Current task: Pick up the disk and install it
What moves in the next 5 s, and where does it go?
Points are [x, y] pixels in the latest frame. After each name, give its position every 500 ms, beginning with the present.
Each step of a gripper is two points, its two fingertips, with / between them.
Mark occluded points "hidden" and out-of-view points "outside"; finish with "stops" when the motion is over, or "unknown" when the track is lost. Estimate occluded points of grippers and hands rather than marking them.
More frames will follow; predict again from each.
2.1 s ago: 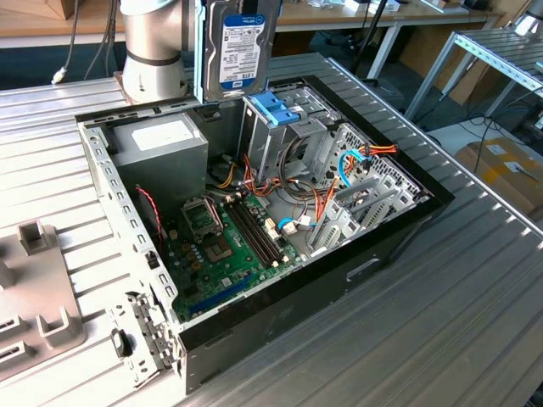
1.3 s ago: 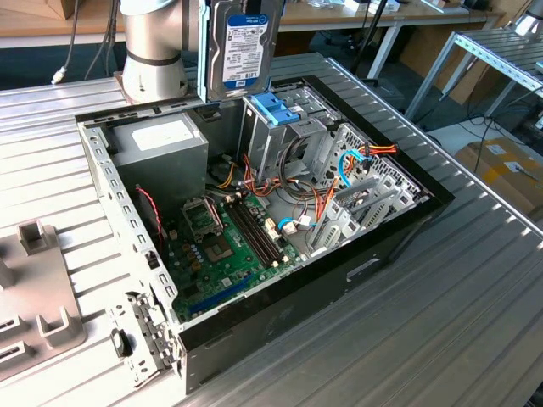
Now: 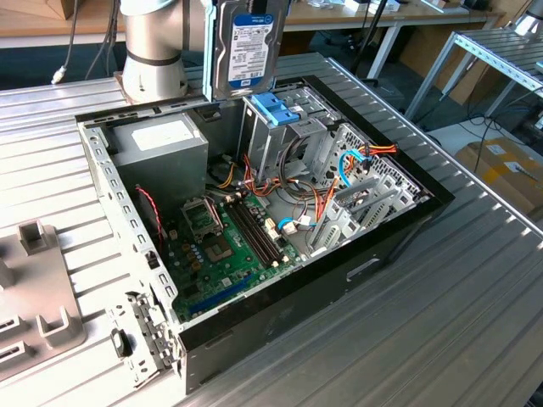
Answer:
hard disk in blue caddy: [245, 42] [260, 41] [274, 39] [286, 38] [297, 36] [301, 40] [306, 44] [310, 48] [315, 52] [317, 54] [320, 55]
gripper: [248, 5]/[258, 13] [262, 4]/[272, 12] [276, 3]/[287, 11] [294, 3]/[304, 11] [300, 3]/[311, 10] [305, 6]/[316, 14] [310, 9]/[321, 17] [313, 12]/[325, 20] [319, 16]/[330, 25] [321, 18]/[333, 27] [324, 20]/[336, 29]

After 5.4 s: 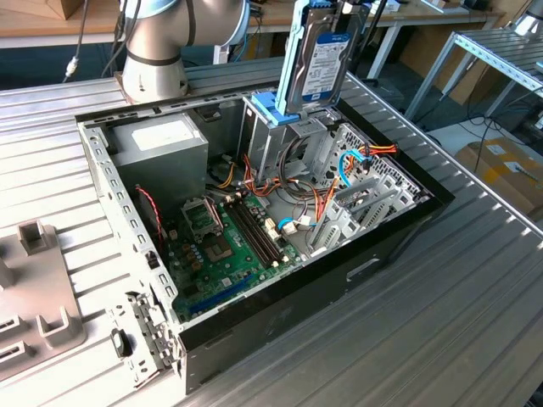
hard disk in blue caddy: [322, 57] [324, 59] [327, 62] [331, 65] [335, 69] [339, 73] [343, 77] [348, 81] [352, 86] [356, 90] [361, 95]
gripper: [326, 22]/[338, 31] [328, 24]/[341, 32] [330, 25]/[343, 34] [335, 28]/[347, 37] [339, 32]/[352, 41] [344, 35]/[357, 45] [349, 39]/[362, 49] [356, 45]/[370, 54] [361, 49]/[375, 59] [367, 53]/[382, 64] [372, 57]/[386, 67]

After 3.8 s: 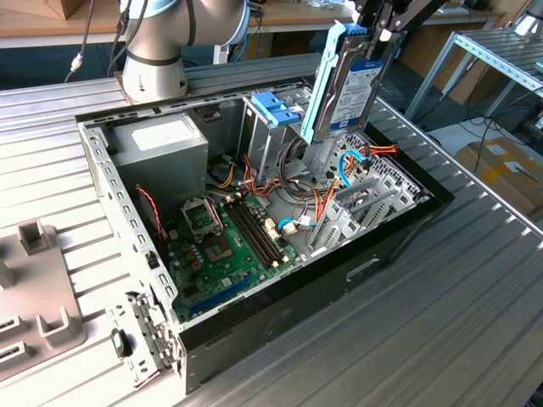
hard disk in blue caddy: [350, 84] [355, 88] [359, 93] [363, 98] [367, 103] [372, 109] [376, 114] [380, 119] [384, 124] [388, 128] [388, 129]
gripper: [359, 47]/[373, 57] [365, 51]/[379, 62] [370, 55]/[385, 66] [375, 59]/[390, 70] [381, 63]/[396, 74] [387, 68]/[403, 80] [392, 73]/[408, 84] [394, 77]/[410, 88] [400, 81]/[416, 93] [403, 87]/[420, 99] [404, 88]/[420, 100]

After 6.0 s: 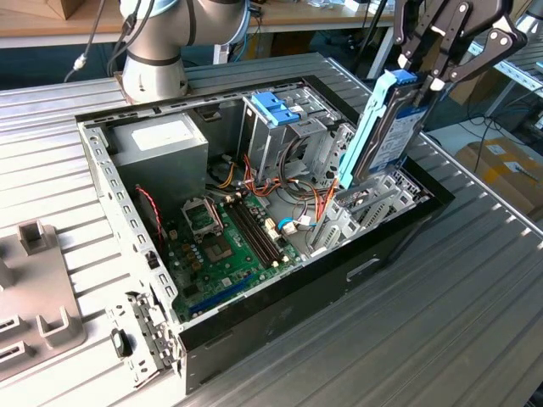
hard disk in blue caddy: [388, 131] [387, 136] [387, 139] [386, 142] [384, 147] [384, 149] [383, 150] [382, 151] stops
gripper: [404, 90]/[420, 102] [403, 96]/[418, 108] [404, 100]/[419, 112] [404, 102]/[420, 114] [402, 108]/[417, 120] [402, 109]/[417, 121] [402, 110]/[417, 122] [400, 113]/[415, 125] stops

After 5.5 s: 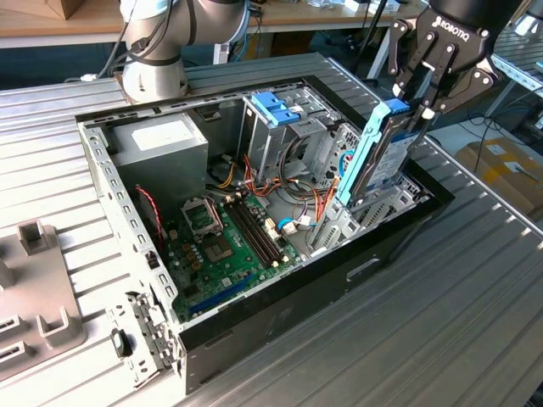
hard disk in blue caddy: [380, 154] [378, 159] [374, 165] [370, 172] [367, 179] [363, 185] [360, 190] [358, 195] [355, 201] [352, 206] [349, 211]
gripper: [398, 116]/[413, 128] [395, 121]/[409, 133] [391, 128]/[405, 140] [387, 135]/[401, 147] [382, 143]/[396, 155] [379, 150]/[391, 162] [375, 156]/[387, 168] [371, 164]/[383, 175] [369, 167]/[381, 178] [369, 167]/[381, 178] [366, 163]/[384, 181]

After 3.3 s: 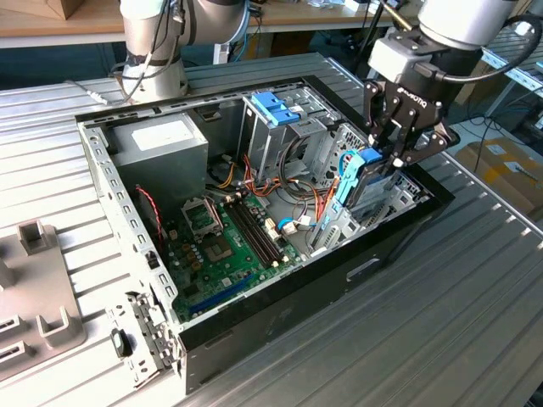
hard disk in blue caddy: [359, 193] [356, 199] [353, 204] [350, 209] [347, 214] stops
gripper: [373, 160]/[385, 172] [369, 166]/[381, 178] [369, 167]/[381, 178] [366, 163]/[384, 181] [365, 164]/[383, 182] [362, 168]/[380, 186] stops

